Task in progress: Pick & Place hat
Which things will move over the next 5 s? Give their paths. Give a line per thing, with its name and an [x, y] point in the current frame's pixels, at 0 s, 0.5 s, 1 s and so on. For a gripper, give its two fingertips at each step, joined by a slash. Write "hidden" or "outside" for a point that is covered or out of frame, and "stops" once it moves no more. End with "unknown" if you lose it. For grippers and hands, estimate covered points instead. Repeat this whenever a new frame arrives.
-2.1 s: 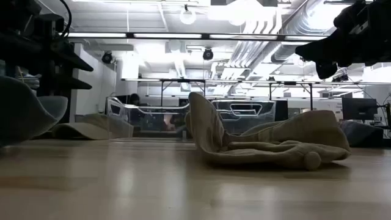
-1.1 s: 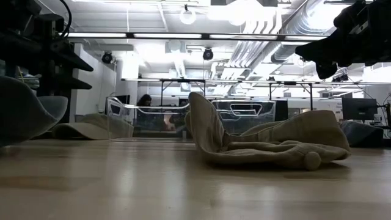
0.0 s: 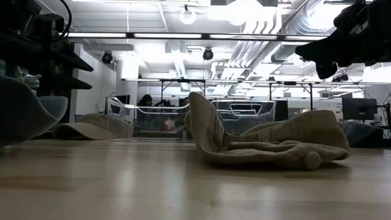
robot's left gripper: [88, 89]/[91, 75] [94, 83]/[96, 69] [93, 78]/[94, 62] [94, 72]/[93, 45] [91, 53]/[87, 22] [90, 64]/[80, 35] [78, 90]/[54, 66] [69, 111]/[41, 89] [58, 121]/[26, 97] [54, 134]/[24, 108] [48, 141]/[21, 119]

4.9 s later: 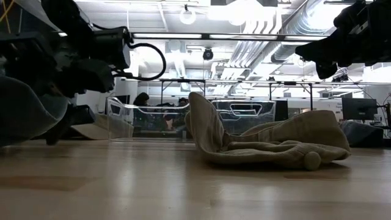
blue-gray baseball cap: [15, 113] [18, 113] [25, 106] [56, 100] [117, 68] [128, 40] [135, 23] [148, 21] [160, 22] [170, 21] [173, 17]
robot's left gripper: [47, 142]/[19, 118] [38, 133]/[33, 128] [34, 121]/[34, 120] [89, 90]/[89, 90] [137, 49]/[137, 49] [140, 22]/[140, 22] [141, 14]/[141, 14] [156, 8]/[156, 8] [165, 13]/[165, 13] [168, 21]/[168, 21] [167, 21]/[167, 21]
robot's right gripper: [296, 51]/[296, 51] [296, 51]/[296, 51] [296, 51]/[296, 51] [296, 51]/[296, 51] [296, 51]/[296, 51] [296, 51]/[296, 51] [296, 52]/[296, 52] [295, 45]/[295, 45] [283, 15]/[282, 18] [235, 2]/[233, 16] [222, 14]/[216, 11]

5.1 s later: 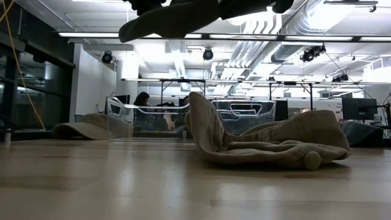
blue-gray baseball cap: [174, 16] [174, 16] [175, 14] [175, 14] [175, 25] [182, 40] [186, 29] [199, 15] [207, 5] [214, 2] [218, 1]
robot's left gripper: [167, 21]/[167, 21] [167, 20]/[167, 20] [168, 18]/[168, 18] [168, 23]/[168, 21] [170, 30]/[173, 20] [163, 38]/[170, 28] [159, 41]/[165, 28] [166, 30]/[173, 16] [180, 14]/[184, 1] [188, 9]/outside outside
robot's right gripper: [221, 19]/[215, 13] [207, 11]/[205, 7] [203, 7]/[203, 6] outside [199, 3]/[199, 3] [194, 12]/[194, 12] [202, 2]/[202, 2] outside outside outside outside

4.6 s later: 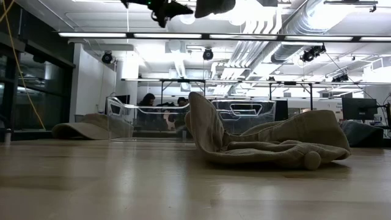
blue-gray baseball cap: [215, 1] [219, 1] [219, 1] [220, 0] [220, 0] [220, 0] [210, 10] [182, 41] [166, 60] [157, 77] [156, 93]
robot's left gripper: [193, 9]/outside outside outside outside outside outside [198, 9]/[198, 9] [168, 33]/[168, 33] [150, 45]/[150, 45] [143, 67]/[143, 67] [141, 78]/[141, 78]

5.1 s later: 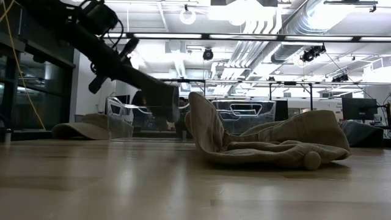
blue-gray baseball cap: [156, 97] [161, 106] [161, 112] [160, 113] [159, 116] [159, 119] [158, 120] [158, 123] stops
robot's left gripper: [141, 84]/[141, 84] [149, 94]/[149, 94] [146, 103]/[146, 102] [145, 99]/[154, 91] [129, 95]/[143, 88] [119, 84]/[134, 80] [143, 86]/[143, 86] [136, 106]/[136, 106] [134, 109]/[134, 109] [163, 71]/[165, 70] [166, 41]/[173, 32]
robot's right gripper: outside outside outside outside outside outside outside outside outside outside [275, 2]/[280, 6]

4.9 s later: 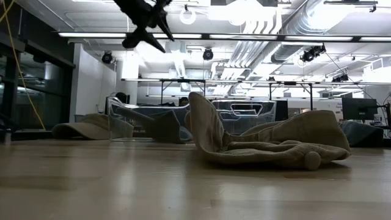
robot's left gripper: [166, 49]/[173, 42] [158, 27]/[162, 15] [145, 34]/[147, 22] [144, 31]/[146, 18] [141, 28]/[143, 14] [139, 32]/[140, 18] [139, 33]/[141, 19] [139, 36]/[141, 22] [136, 45]/[138, 31] [134, 47]/[137, 34] [135, 53]/[139, 40]
robot's right gripper: outside/[275, 0] [293, 34]/[296, 38] [299, 60]/[302, 63] [295, 87]/[299, 87] [314, 109]/[317, 103] [313, 113]/[314, 103] [308, 111]/[311, 101] [313, 118]/[318, 107] [312, 139]/[317, 129] [312, 138]/[319, 126] [308, 132]/[315, 121]

